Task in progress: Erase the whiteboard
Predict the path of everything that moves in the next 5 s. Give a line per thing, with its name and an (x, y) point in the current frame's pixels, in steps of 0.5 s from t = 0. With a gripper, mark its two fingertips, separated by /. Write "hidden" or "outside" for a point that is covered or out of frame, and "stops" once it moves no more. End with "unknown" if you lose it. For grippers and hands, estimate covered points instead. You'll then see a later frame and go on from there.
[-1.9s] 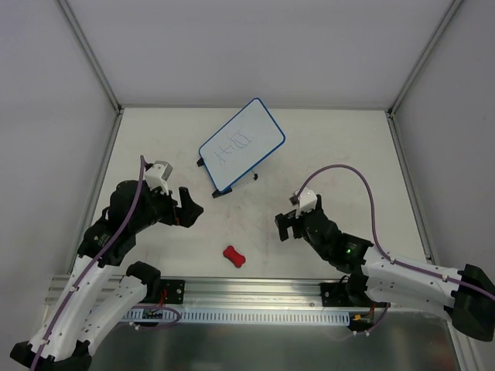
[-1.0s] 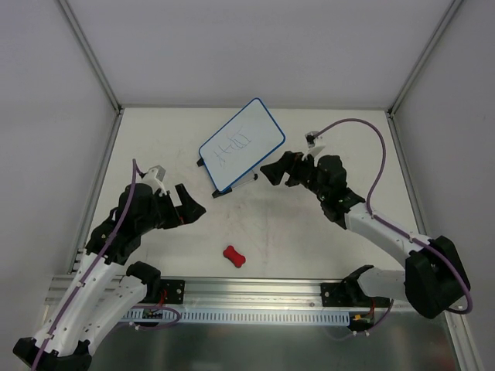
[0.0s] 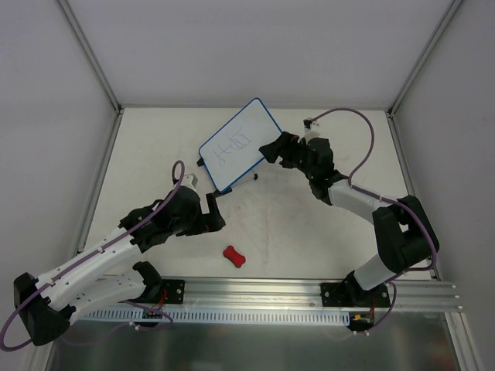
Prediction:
red bone-shaped eraser: (234, 257) (234, 257) (234, 257) (235, 257) (235, 256) (235, 255) (236, 254) (238, 254) (226, 259) (214, 262) (210, 263)
robot's left gripper: (197, 226)/(224, 222) (209, 237)/(236, 233) (218, 250)/(245, 246) (226, 256)/(248, 246) (235, 262)/(245, 254) (230, 263)/(246, 248) (232, 261)/(244, 248) (237, 258)/(243, 252) (225, 263)/(232, 259) (202, 266)/(217, 264) (202, 260)/(222, 259)
robot's right gripper: (261, 148)/(278, 151) (266, 143)/(276, 145) (267, 143)/(270, 144) (267, 142)/(267, 142) stops

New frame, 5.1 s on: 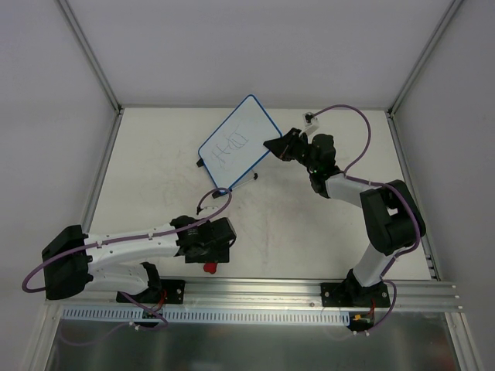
red bone-shaped eraser: (210, 263) (210, 263) (210, 263) (211, 263) (211, 261) (213, 244) (213, 178) (204, 148) (209, 162) (213, 156) (214, 152)
robot's left gripper: (200, 259)/(224, 259) (202, 256)/(226, 262) (206, 257)/(224, 262) (209, 258)/(218, 261) (210, 257)/(217, 259) (211, 238)/(218, 239) (212, 167)/(218, 165) (203, 147)/(208, 144) (207, 163)/(212, 159) (212, 156)/(216, 152) (213, 151)/(217, 148)

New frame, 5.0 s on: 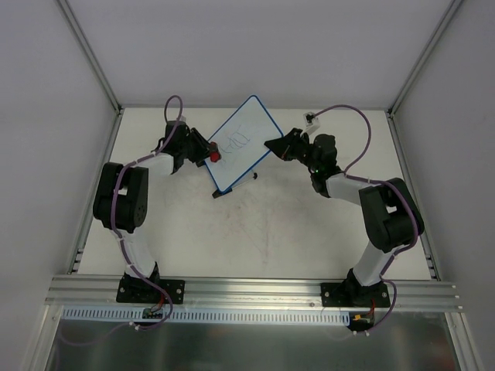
red bone-shaped eraser: (213, 152) (230, 134) (247, 116) (219, 143) (218, 143) (241, 125) (250, 123) (234, 136) (220, 155) (224, 150) (248, 130)
robot's left gripper: (212, 152)/(217, 149) (234, 123)/(238, 120) (245, 117)/(250, 114) (214, 147)/(218, 143) (213, 148)/(217, 144) (244, 122)/(248, 119) (251, 121)/(256, 119) (233, 139)/(238, 136) (215, 161)/(219, 158) (223, 152)/(227, 149) (248, 130)/(253, 129)

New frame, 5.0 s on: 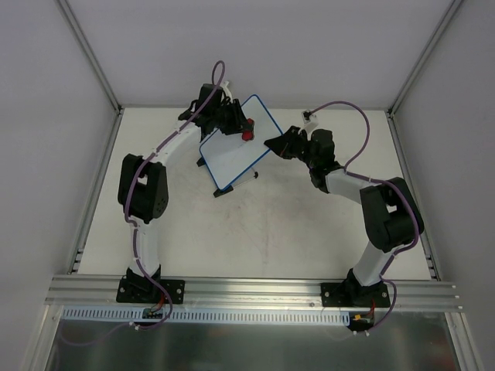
red bone-shaped eraser: (248, 130) (254, 124) (252, 126) (244, 128) (246, 134) (248, 136) (229, 156) (216, 170) (215, 170) (235, 149) (242, 140)
robot's left gripper: (248, 130)/(253, 129) (255, 123)/(260, 123) (259, 130)/(263, 131) (244, 128)/(249, 128) (246, 133)/(251, 134) (248, 137)/(253, 138) (232, 157)/(237, 157) (211, 176)/(215, 174) (213, 173)/(218, 170) (235, 148)/(240, 147) (243, 138)/(248, 137)

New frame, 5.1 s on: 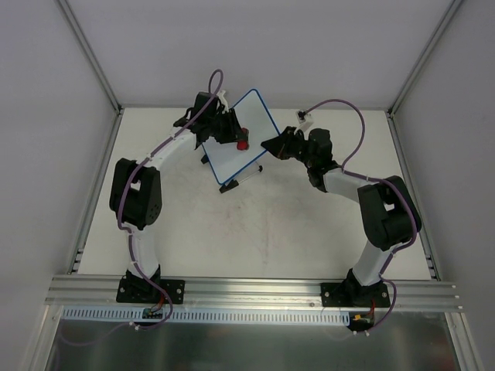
red bone-shaped eraser: (243, 139) (213, 154) (208, 150) (207, 158) (198, 165) (184, 171) (179, 176) (178, 177) (179, 183) (180, 190) (186, 199)
robot's left gripper: (240, 139)/(245, 138) (211, 154)/(216, 151) (205, 151)/(210, 149) (205, 157)/(209, 154) (201, 162)/(206, 159) (179, 175)/(183, 170) (175, 176)/(179, 171) (175, 178)/(178, 173) (174, 180)/(178, 175) (176, 190)/(179, 185) (176, 205)/(184, 195)
robot's right gripper: (262, 143)/(263, 143) (261, 144)/(261, 144) (259, 139)/(260, 139) (258, 132)/(259, 132) (261, 126)/(262, 126) (262, 130)/(263, 130) (263, 132)/(263, 132) stops

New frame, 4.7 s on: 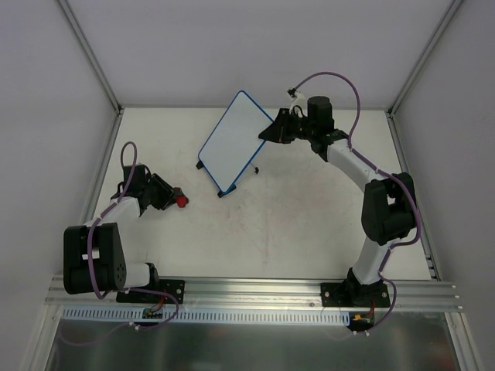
blue-framed whiteboard: (235, 141) (235, 140) (234, 140) (234, 141) (234, 142) (230, 144) (228, 135) (225, 117) (222, 121) (226, 128) (230, 134)
black-footed wire stand: (228, 169) (228, 169) (227, 170) (227, 170) (225, 170) (220, 172) stops
robot's left gripper: (177, 198)/(180, 193) (174, 208)/(189, 190) (174, 210)/(189, 192) (174, 210)/(189, 193) (174, 212)/(189, 194) (174, 212)/(189, 195) (174, 212)/(189, 194) (175, 213)/(190, 196) (176, 216)/(191, 200) (174, 202)/(189, 186) (167, 166)/(179, 146)
robot's right gripper: (260, 135)/(262, 135) (260, 131)/(261, 131) (261, 128)/(262, 128) (261, 135)/(262, 135) (260, 135)/(261, 135) (260, 138)/(261, 138) (259, 137)/(259, 137) (257, 108)/(257, 108) (257, 110)/(257, 110) (261, 122)/(261, 122) (262, 124)/(263, 124)

